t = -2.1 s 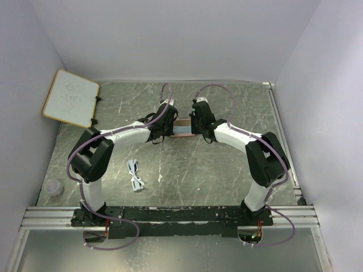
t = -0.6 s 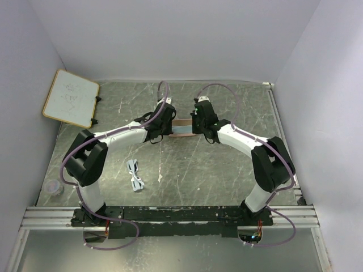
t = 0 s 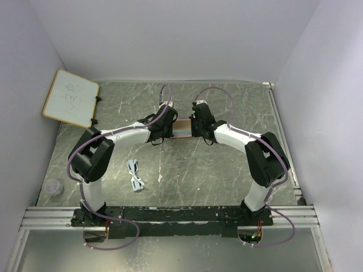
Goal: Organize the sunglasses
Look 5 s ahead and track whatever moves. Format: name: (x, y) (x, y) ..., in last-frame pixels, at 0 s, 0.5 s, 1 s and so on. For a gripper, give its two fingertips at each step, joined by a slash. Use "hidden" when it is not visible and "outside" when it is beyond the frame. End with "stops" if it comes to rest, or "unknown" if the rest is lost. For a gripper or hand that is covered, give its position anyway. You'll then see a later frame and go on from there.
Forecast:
pink glasses case: (182, 129) (182, 129) (182, 131) (181, 133) (181, 135) (181, 135) (181, 133) (181, 135) stops
robot's left gripper: (169, 133)/(169, 133) (169, 134)/(169, 134) (169, 137)/(169, 137) (169, 139)/(169, 139) stops
robot's right gripper: (193, 132)/(193, 132) (193, 133)/(193, 133) (193, 137)/(193, 137) (193, 138)/(193, 138) (193, 140)/(194, 140) (195, 140)/(195, 140) (195, 139)/(195, 139) (194, 137)/(194, 137) (195, 138)/(195, 138) stops

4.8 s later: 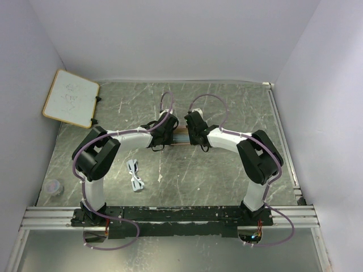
robot's left gripper: (169, 140)/(169, 140) (170, 141)/(170, 141) (168, 141)/(170, 141) (168, 141)/(170, 141) (167, 141)/(169, 141) (166, 139)/(169, 139) (163, 133)/(166, 134) (158, 122)/(161, 122) (167, 113)/(169, 113) (170, 122)/(170, 122) (174, 129)/(174, 129)

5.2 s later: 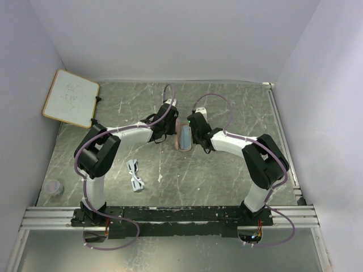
robot's left gripper: (174, 129)/(174, 129) (174, 129)/(174, 129) (170, 128)/(171, 128) (160, 126)/(161, 126) (135, 125)/(136, 124) (126, 131)/(128, 131) (119, 148)/(121, 147) (123, 163)/(124, 162) (123, 169)/(124, 169) (125, 176)/(125, 176) (128, 175)/(128, 175)
robot's right gripper: (198, 137)/(198, 137) (199, 138)/(199, 138) (190, 142)/(191, 141) (181, 147)/(182, 147) (162, 154)/(163, 154) (150, 163)/(152, 162) (146, 165)/(148, 164) (141, 166)/(143, 164) (137, 169)/(139, 167) (136, 172)/(138, 170) (134, 174)/(136, 172)

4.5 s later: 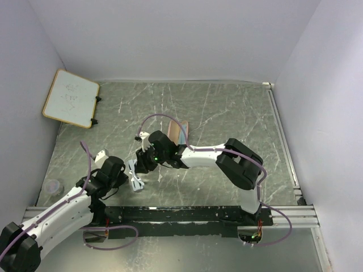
robot's right gripper: (135, 172)/(138, 170) (134, 174)/(136, 172) (134, 176)/(136, 174) (133, 178)/(135, 176) (132, 176)/(133, 176) (132, 175)/(132, 175) (131, 176)/(132, 175) (130, 177)/(131, 176) (129, 177)/(130, 176) (130, 176)/(130, 176) (134, 171)/(134, 171)

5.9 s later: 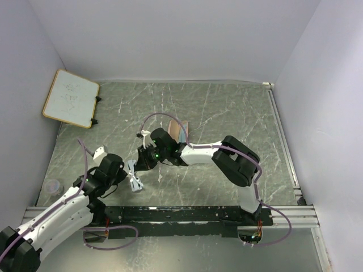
white sunglasses: (134, 176) (134, 176) (134, 176) (134, 176) (133, 176) (133, 176) (132, 176) (130, 176) (126, 176) (128, 177) (130, 177)
robot's right gripper: (135, 170)/(136, 169) (134, 173)/(136, 171) (134, 175)/(136, 174) (131, 176)/(133, 175) (131, 178)/(133, 176) (130, 178)/(132, 177) (130, 178)/(131, 177) (130, 178)/(130, 178) (130, 177)/(130, 177) (134, 177)/(136, 175) (133, 176)/(135, 174)

